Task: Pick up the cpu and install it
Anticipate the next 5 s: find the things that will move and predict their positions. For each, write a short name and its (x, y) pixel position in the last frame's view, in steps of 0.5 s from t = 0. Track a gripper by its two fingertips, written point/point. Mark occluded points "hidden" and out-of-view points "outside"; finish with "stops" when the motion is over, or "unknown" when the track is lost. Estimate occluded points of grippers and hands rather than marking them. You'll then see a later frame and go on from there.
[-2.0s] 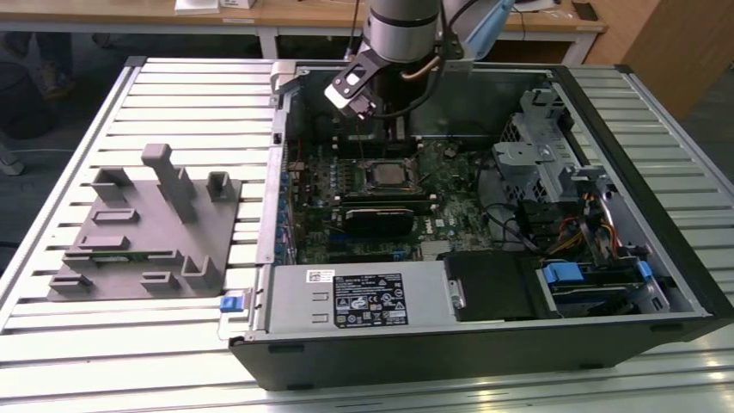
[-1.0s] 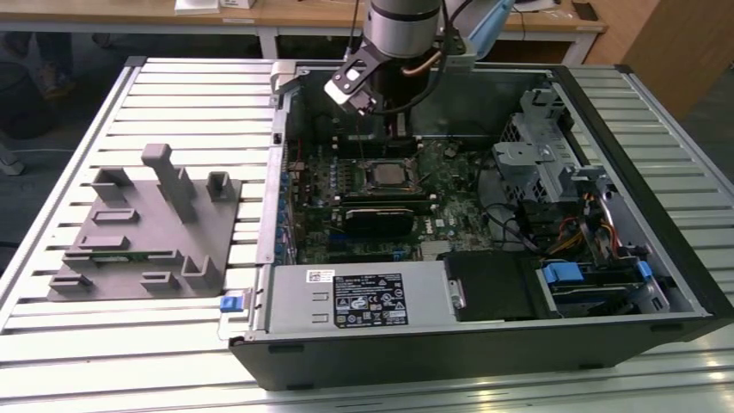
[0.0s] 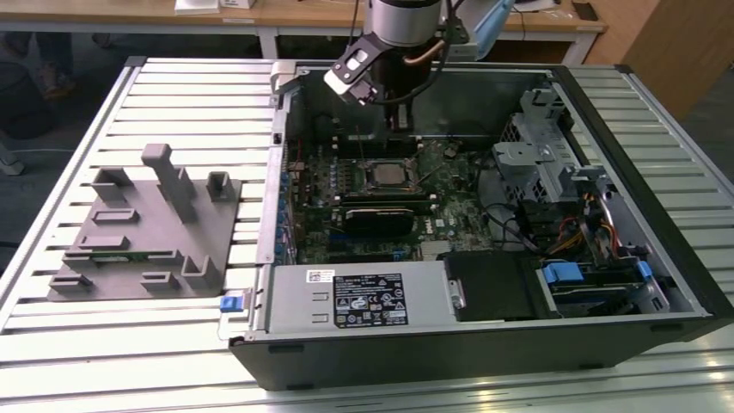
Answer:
gripper: (393, 154)/(393, 153) (393, 152)/(393, 152) (399, 151)/(399, 151) (400, 146)/(400, 146) (412, 146)/(412, 145) (426, 145)/(426, 145) (432, 146)/(432, 145) (437, 147)/(437, 146) (440, 148)/(440, 147) (444, 149)/(444, 149) (446, 149)/(446, 149)

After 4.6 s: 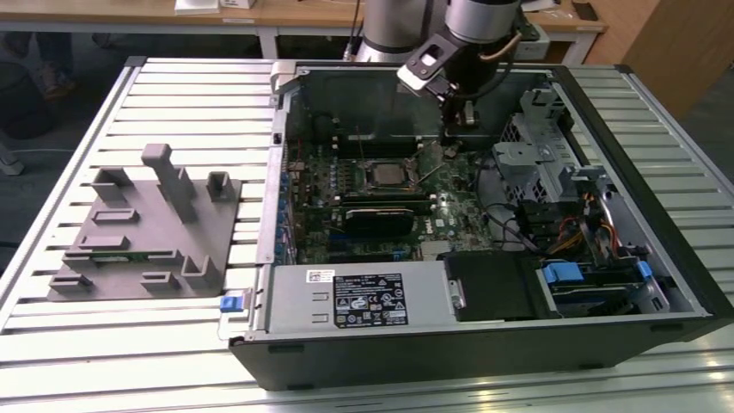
gripper: (445, 149)/(445, 149) (447, 149)/(447, 149) (450, 151)/(450, 150) (450, 153)/(450, 153) (449, 155)/(449, 155) (444, 156)/(444, 156) (440, 157)/(440, 156) (438, 158)/(438, 157) (437, 160)/(436, 160) (434, 161)/(434, 161) (429, 162)/(429, 162)

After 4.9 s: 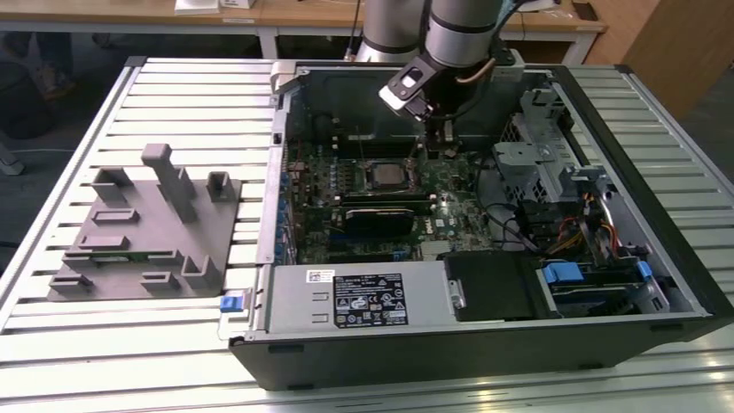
metal CPU socket load plate: (417, 158) (415, 158) (412, 158) (409, 157) (405, 158) (401, 159) (397, 161) (395, 163) (393, 165) stops
gripper: (430, 162)/(430, 162) (425, 163)/(425, 163) (421, 164)/(421, 164) (417, 165)/(417, 165) (410, 167)/(410, 166) (400, 168)/(400, 168) (393, 169)/(393, 169) (389, 170)/(388, 170) (386, 171)/(385, 171) (381, 173)/(381, 172) (380, 174)/(380, 173)

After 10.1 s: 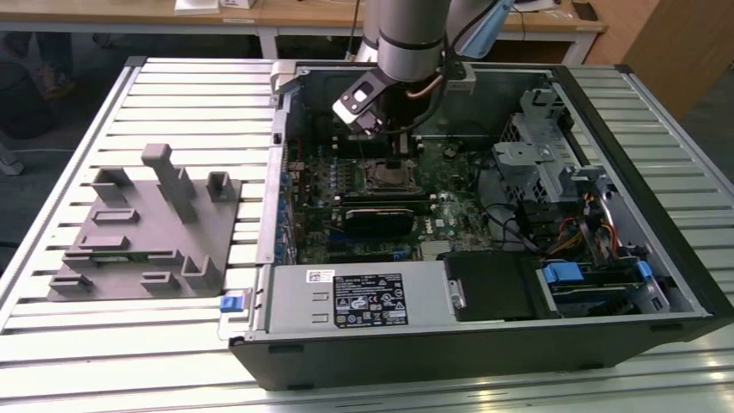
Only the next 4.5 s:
gripper: (393, 172)/(393, 172) (393, 170)/(393, 169) (394, 168)/(394, 168) (394, 167)/(394, 166) (394, 165)/(394, 165) (394, 164)/(394, 163) (395, 162)/(394, 161) stops

